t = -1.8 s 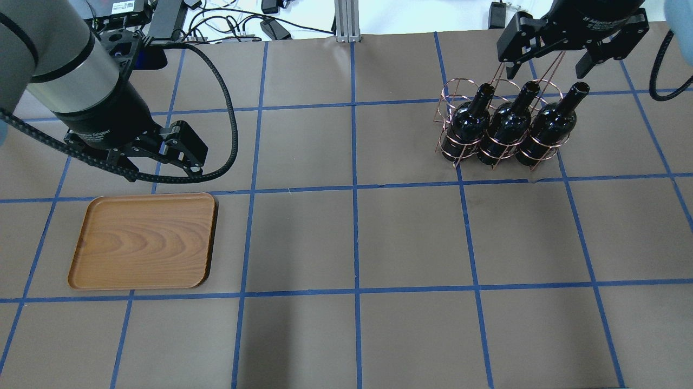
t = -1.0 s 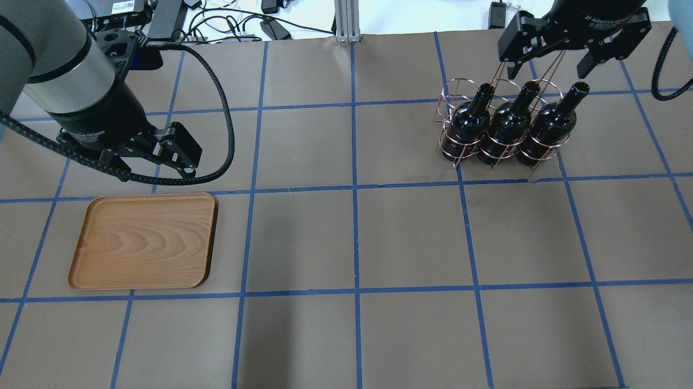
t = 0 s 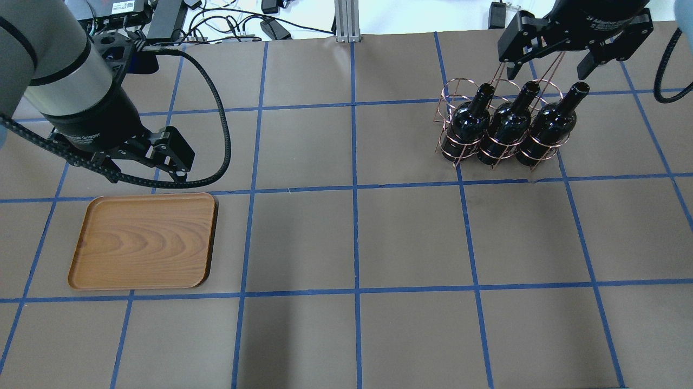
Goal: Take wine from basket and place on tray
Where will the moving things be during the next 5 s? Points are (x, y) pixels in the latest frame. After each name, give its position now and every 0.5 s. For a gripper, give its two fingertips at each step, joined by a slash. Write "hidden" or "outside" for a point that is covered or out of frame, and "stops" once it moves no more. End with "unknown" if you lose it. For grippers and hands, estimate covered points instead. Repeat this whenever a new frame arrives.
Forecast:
dark wine bottle: (508, 124) (508, 124) (508, 124) (508, 124) (508, 123) (514, 114) (519, 105) (496, 117) (449, 145) (402, 171) (331, 178)
robot's left gripper: (119, 178)/(180, 181) (112, 181)/(174, 184) (112, 180)/(174, 184) (112, 179)/(173, 182) (112, 178)/(173, 182) (112, 179)/(173, 182) (111, 179)/(173, 183) (111, 179)/(173, 182) (111, 178)/(173, 182) (106, 171)/(168, 175) (79, 160)/(141, 163)
robot's right gripper: (513, 73)/(578, 73) (512, 75)/(576, 73) (514, 70)/(569, 68) (507, 78)/(555, 77) (504, 89)/(547, 89) (510, 99)/(538, 98) (521, 92)/(539, 92) (556, 57)/(578, 57) (527, 116)/(550, 117) (400, 143)/(419, 148) (318, 152)/(333, 160)

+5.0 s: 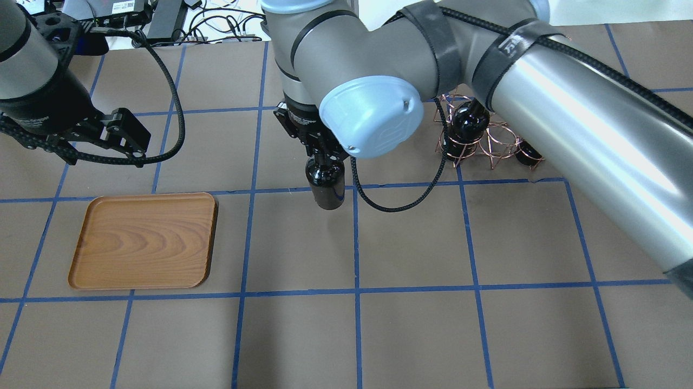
dark wine bottle: (326, 178) (323, 187) (322, 193) stops
robot's left gripper: (77, 160)/(140, 162) (71, 161)/(133, 161) (71, 163)/(133, 164) (90, 162)/(150, 163) (164, 146)/(221, 151) (243, 136)/(294, 144) (288, 147)/(335, 158) (296, 155)/(339, 167) (302, 157)/(337, 167) stops
robot's right gripper: (316, 153)/(332, 161) (309, 164)/(324, 172) (300, 156)/(337, 173) (360, 112)/(414, 122) (482, 92)/(542, 90) (501, 76)/(563, 72) (475, 78)/(537, 77) (462, 77)/(523, 75) stops

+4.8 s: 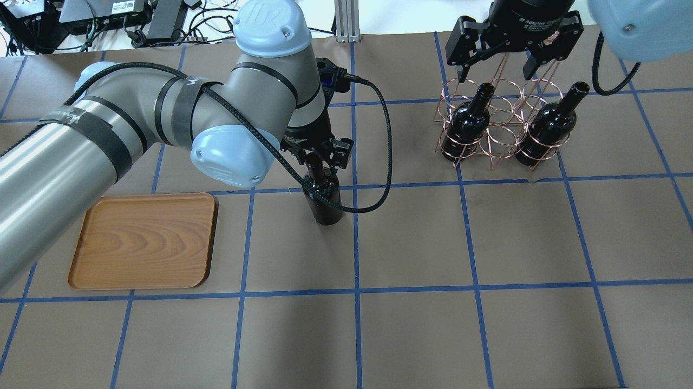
dark wine bottle: (322, 193) (322, 193) (322, 193) (322, 193) (322, 193) (323, 192) (301, 179) (220, 158) (156, 159) (140, 178) (124, 197)
robot's left gripper: (304, 161)/(333, 170) (304, 162)/(332, 171) (311, 166)/(326, 170) (310, 169)/(326, 174) (301, 169)/(331, 179) (308, 172)/(324, 178) (292, 157)/(307, 162) (200, 121)/(215, 126) (103, 134)/(117, 139) (81, 170)/(95, 173) (82, 176)/(96, 179)

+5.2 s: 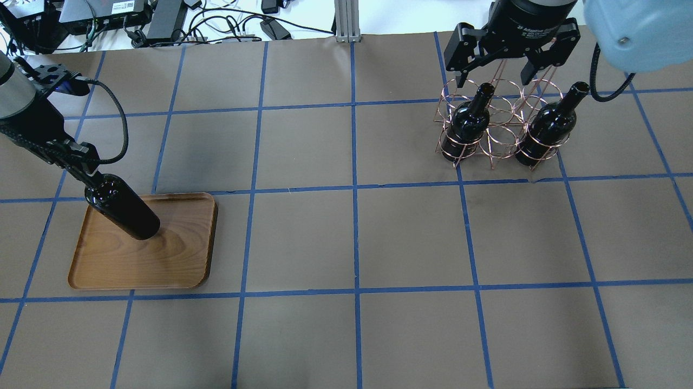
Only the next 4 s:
dark wine bottle: (118, 203) (117, 205) (118, 211) (115, 221) stops
robot's left gripper: (83, 176)/(97, 180) (79, 179)/(93, 182) (82, 180)/(96, 184) (70, 177)/(109, 181) (55, 138)/(112, 140) (115, 123)/(173, 128) (138, 124)/(196, 127) (136, 129)/(194, 132) (140, 130)/(197, 133)

